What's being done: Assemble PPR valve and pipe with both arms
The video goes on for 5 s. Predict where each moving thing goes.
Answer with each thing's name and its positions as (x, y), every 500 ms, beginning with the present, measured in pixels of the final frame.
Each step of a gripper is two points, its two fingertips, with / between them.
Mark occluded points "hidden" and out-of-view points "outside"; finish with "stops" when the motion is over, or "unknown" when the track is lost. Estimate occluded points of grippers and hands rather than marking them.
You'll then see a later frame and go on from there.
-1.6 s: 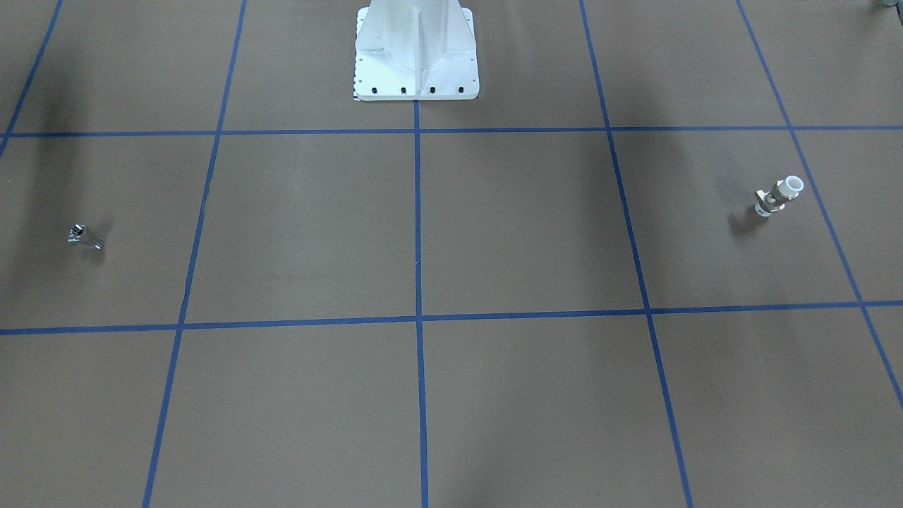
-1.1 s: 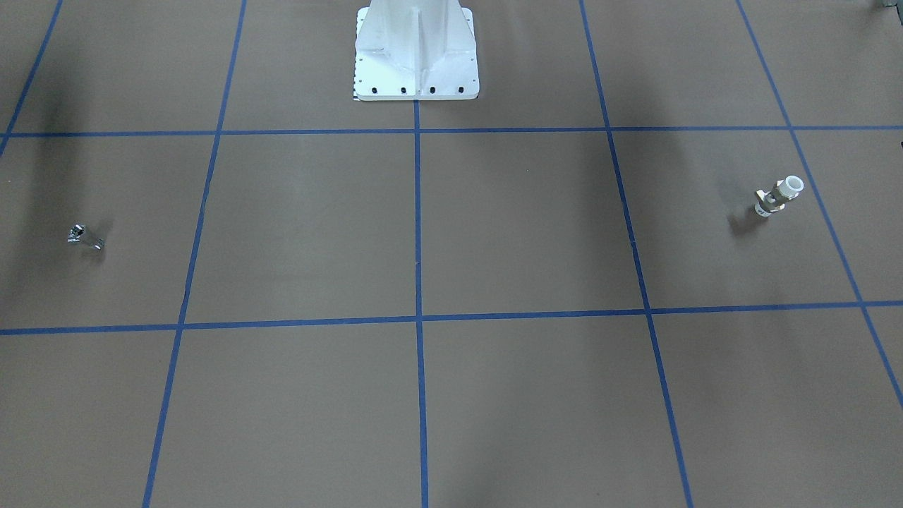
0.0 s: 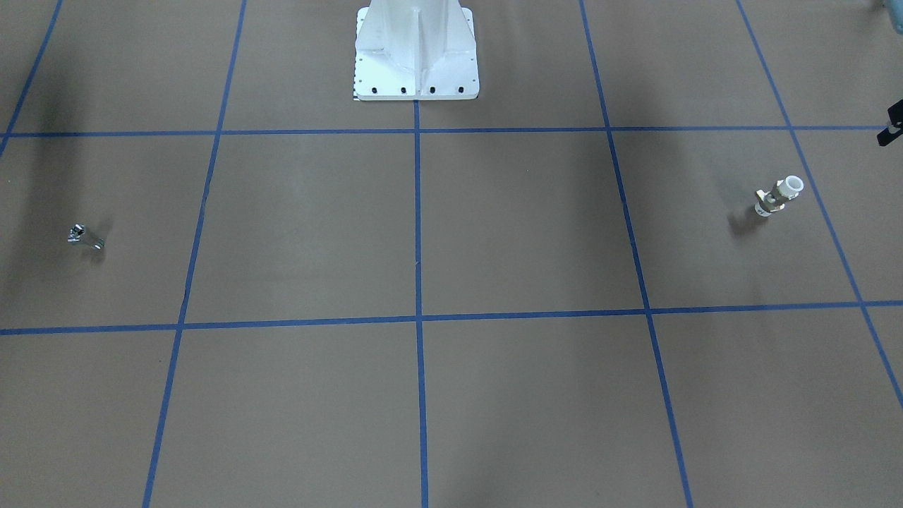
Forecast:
white PPR valve: (776, 198) (776, 198) (776, 198) (776, 198) (776, 198) (776, 198) (774, 198) (708, 204) (620, 213) (535, 226) (453, 242)
robot's left gripper: outside/(872, 146) (875, 174)/(823, 164) (838, 192)/(789, 183) (819, 186)/(775, 178) (814, 188)/(774, 181) (809, 191)/(774, 184) (796, 192)/(778, 188) (777, 196)/(759, 192) (650, 216)/(630, 213) (498, 209)/(477, 209) (448, 229)/(427, 230)

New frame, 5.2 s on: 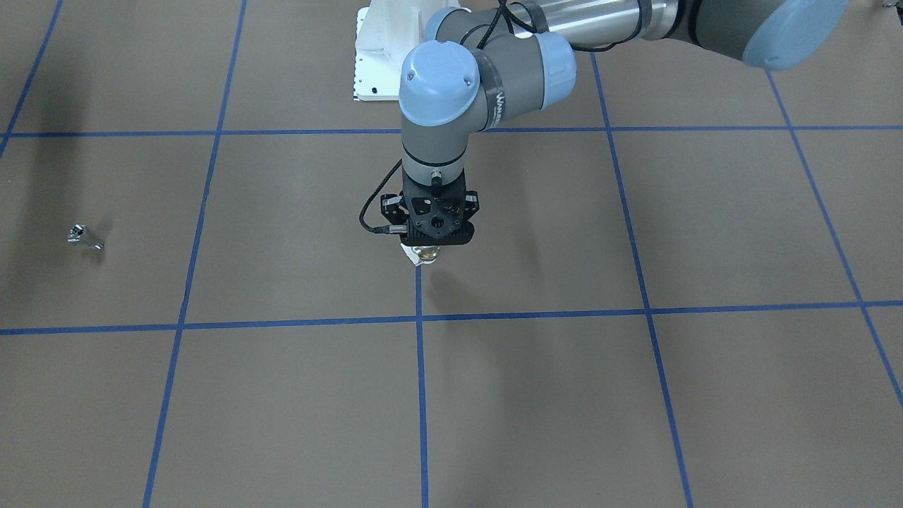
robot's left gripper: (440, 236)/(419, 237) (426, 243)/(405, 244) (429, 245)/(409, 246) (428, 245)/(408, 246) (428, 246)/(408, 247) (428, 248)/(408, 249) (427, 250)/(407, 251) (438, 249)/(396, 250) (455, 229)/(404, 229) (516, 202)/(465, 198) (564, 196)/(512, 190)
robot's right gripper: outside outside outside outside outside outside outside outside outside outside (64, 194)/(11, 207)

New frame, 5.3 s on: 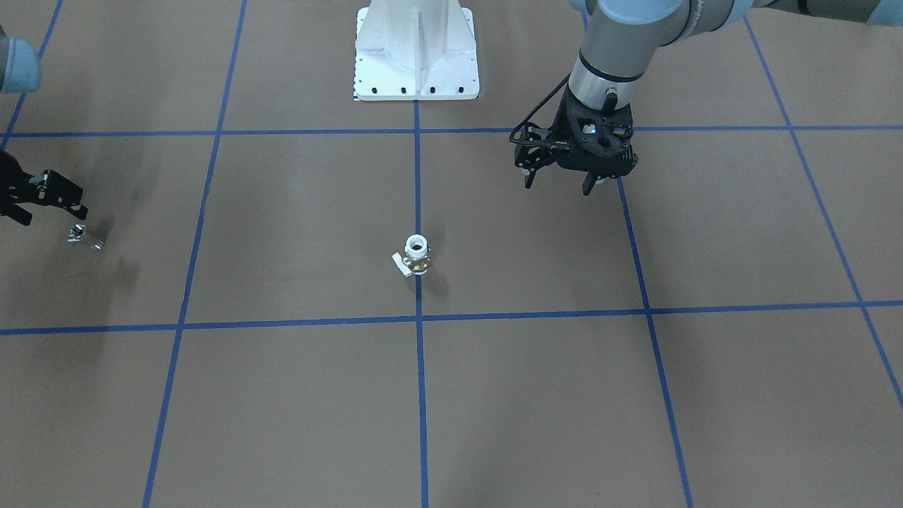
small chrome pipe fitting: (85, 237) (85, 237) (85, 237) (85, 237) (86, 237) (89, 237) (92, 237) (171, 245) (288, 254) (367, 243) (409, 234)
robot's left gripper: (582, 193)/(530, 186) (584, 192)/(532, 185) (585, 192)/(532, 185) (585, 192)/(532, 185) (585, 192)/(532, 185) (585, 192)/(532, 185) (586, 193)/(533, 185) (612, 191)/(559, 183) (658, 194)/(604, 185) (696, 196)/(640, 186) (702, 197)/(646, 185)
robot's right gripper: (88, 214)/(37, 220) (100, 230)/(51, 230) (99, 238)/(63, 237) (99, 236)/(69, 235) (104, 235)/(74, 234) (103, 235)/(79, 235) (102, 234)/(87, 235) (166, 254)/(151, 253) (313, 253)/(297, 250) (398, 238)/(382, 234) (418, 236)/(402, 232)

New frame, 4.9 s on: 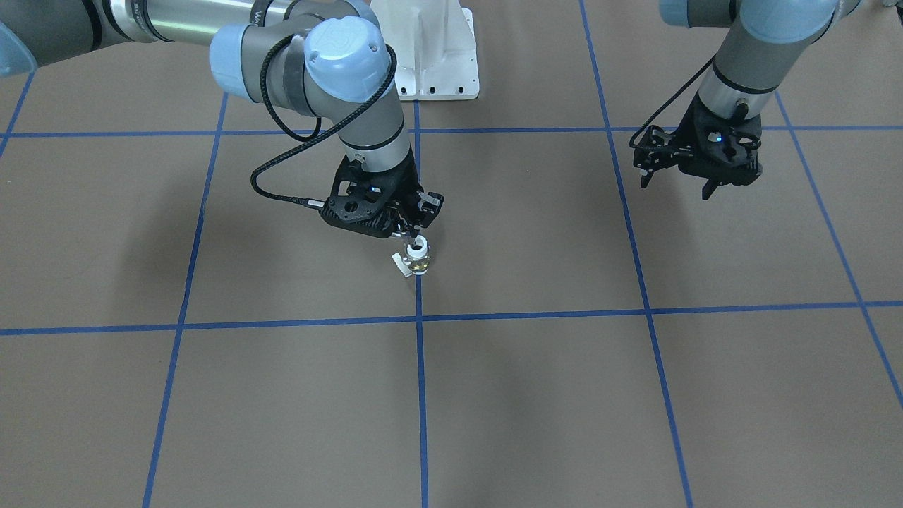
robot's left gripper: (702, 196)/(646, 185) (701, 197)/(645, 186) (701, 197)/(645, 186) (702, 196)/(645, 185) (701, 196)/(645, 185) (701, 196)/(645, 185) (701, 197)/(645, 186) (700, 197)/(644, 186) (700, 197)/(643, 186) (703, 197)/(646, 186) (745, 191)/(686, 178)
robot's right gripper: (417, 235)/(401, 232) (423, 235)/(407, 231) (424, 236)/(408, 232) (424, 237)/(409, 233) (423, 239)/(407, 235) (423, 242)/(407, 238) (424, 242)/(408, 238) (425, 242)/(408, 238) (436, 242)/(401, 233) (425, 226)/(370, 213) (256, 213)/(198, 205)

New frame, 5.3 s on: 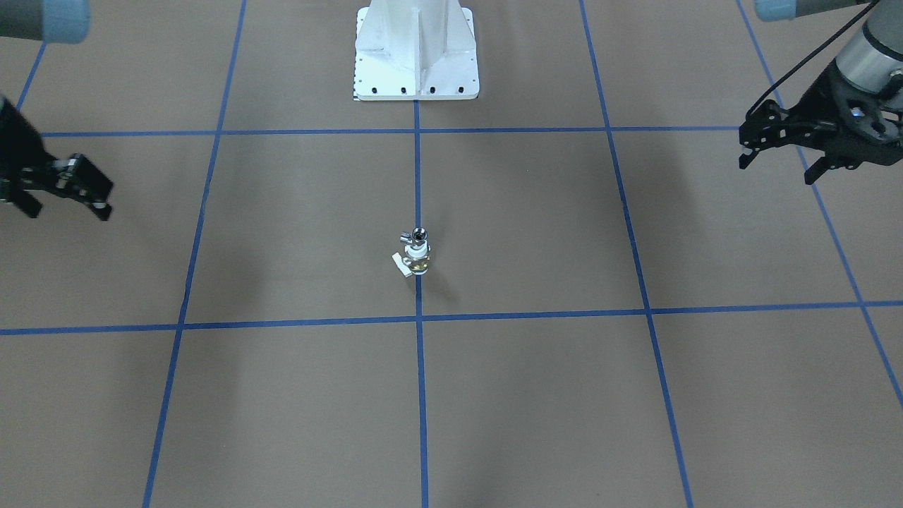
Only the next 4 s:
robot's left gripper: (800, 181)/(739, 167) (879, 164)/(819, 148) (902, 158)/(843, 142) outside/(849, 145) outside/(860, 145) outside/(883, 143) outside/(902, 145) stops
robot's right gripper: (124, 216)/(60, 213) outside outside outside stops

